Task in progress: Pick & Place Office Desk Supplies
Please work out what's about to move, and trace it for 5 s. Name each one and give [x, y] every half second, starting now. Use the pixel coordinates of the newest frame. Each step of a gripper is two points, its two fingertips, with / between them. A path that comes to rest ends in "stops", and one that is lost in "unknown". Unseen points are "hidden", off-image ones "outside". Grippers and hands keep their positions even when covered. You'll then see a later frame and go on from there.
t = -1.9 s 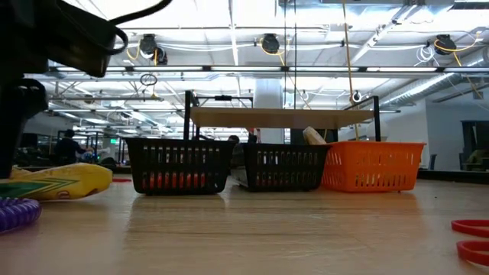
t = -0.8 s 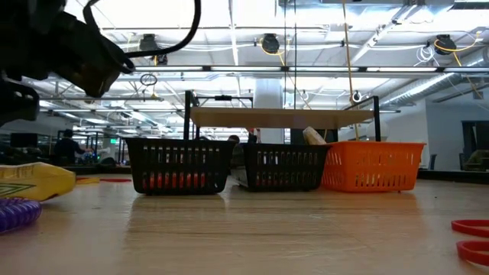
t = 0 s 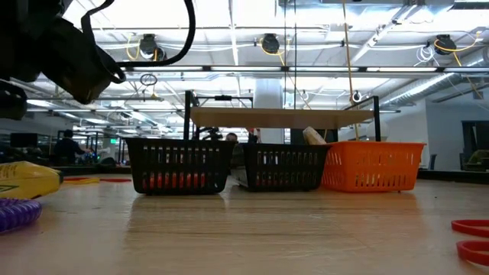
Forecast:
yellow Crayola crayon box: [21, 181] [29, 180] [29, 181] [29, 181] [31, 180] [36, 176] [41, 172] [63, 133] [139, 29] [203, 6] [236, 21]
robot's left gripper: outside outside outside [34, 176]/[18, 177] [29, 176]/[15, 177] [3, 178]/[1, 178] [4, 177]/[1, 177] [67, 135]/[66, 133] [136, 16]/[135, 14] outside [237, 17]/[238, 17]

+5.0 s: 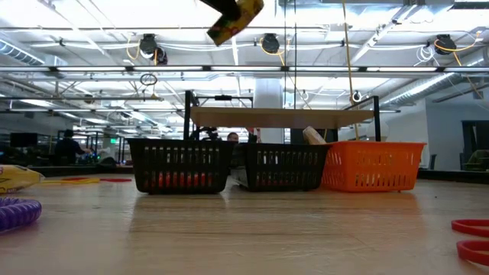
yellow Crayola crayon box: [236, 21] [237, 27] [246, 24] [254, 20] [260, 17] [262, 15] [264, 19] [267, 30] [278, 32] [308, 52] [347, 110]
robot's left gripper: [237, 17]/[238, 17] [238, 26]/[239, 27] [238, 21]/[239, 21] [259, 3]/[260, 3] [264, 8]/[265, 7] [265, 6]/[266, 5] [267, 8]/[268, 7] [262, 17]/[265, 16] [236, 24]/[238, 25] outside outside
robot's right gripper: outside outside outside outside/[289, 0] outside outside outside [289, 9]/[289, 10] [296, 11]/[295, 12] [325, 31]/[325, 32] [353, 85]/[354, 86]

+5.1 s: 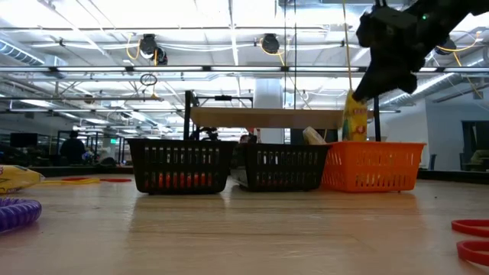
yellow Crayola crayon box: [355, 123] [340, 143] stops
robot's left gripper: outside outside outside [82, 38]/[78, 32] [2, 89]/outside outside outside outside outside outside outside
robot's right gripper: [358, 96]/[358, 97] [340, 84]/[344, 98] [328, 24]/[326, 47] outside outside outside outside outside outside stops

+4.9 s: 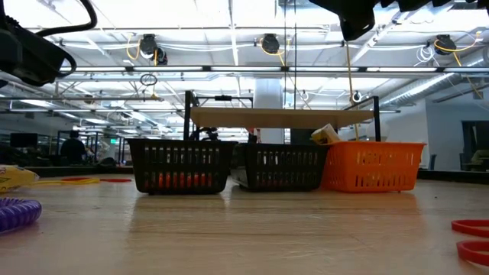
yellow Crayola crayon box: [338, 145] [338, 145] [338, 145] [338, 145] [338, 145] [353, 145] [365, 146] stops
yellow Crayola crayon box: [8, 178] [9, 178] [11, 177] [16, 173] [64, 155] [147, 130] [157, 142] [176, 67] [208, 1] hidden hidden
black plastic basket with red contents: [181, 166] [181, 166] [181, 166] [181, 166] [181, 166] [209, 166] [227, 167] stops
black plastic basket: [278, 167] [278, 167] [278, 167] [278, 167] [278, 167] [297, 167] [312, 167] stops
orange plastic basket: [371, 166] [371, 166] [371, 166] [371, 166] [371, 166] [387, 166] [399, 166] stops
robot's left gripper: outside outside outside outside [41, 182]/[43, 183] [135, 153]/[136, 155] [135, 168]/[134, 172] [155, 92]/[153, 91] [216, 1]/outside outside outside

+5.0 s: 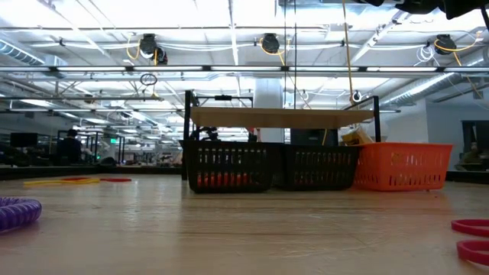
yellow Crayola crayon box: hidden hidden hidden hidden hidden [257, 2] [259, 2] [278, 11] [309, 28] [332, 59] [353, 100]
robot's left gripper: outside outside outside outside outside [275, 6]/outside [278, 15]/outside [269, 31]/outside [234, 47]/outside [224, 52]/outside [230, 47]/outside
robot's right gripper: outside outside outside outside outside outside outside [299, 14]/[297, 12] [337, 12]/[337, 10] [343, 50]/[344, 50] [365, 96]/[366, 96]

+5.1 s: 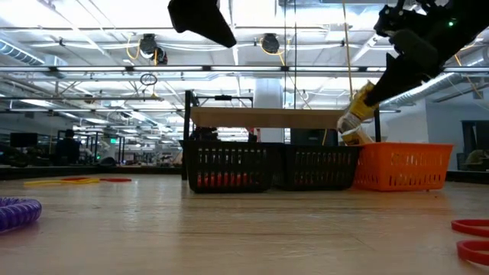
yellow Crayola crayon box: [358, 108] [385, 142] [391, 160] stops
robot's left gripper: [234, 43]/outside [246, 32]/outside [253, 26]/outside outside outside outside [263, 0]/outside outside [280, 8]/outside [208, 61]/[199, 55] [191, 54]/[182, 50]
robot's right gripper: [369, 99]/[370, 99] [370, 101]/[372, 102] [358, 89]/[361, 94] [336, 60]/[340, 70] [335, 48]/[338, 62] [334, 47]/[335, 58] [318, 46]/[320, 53] [322, 45]/[320, 55] [333, 49]/[330, 56] [402, 53]/[395, 56] [443, 60]/[426, 69]

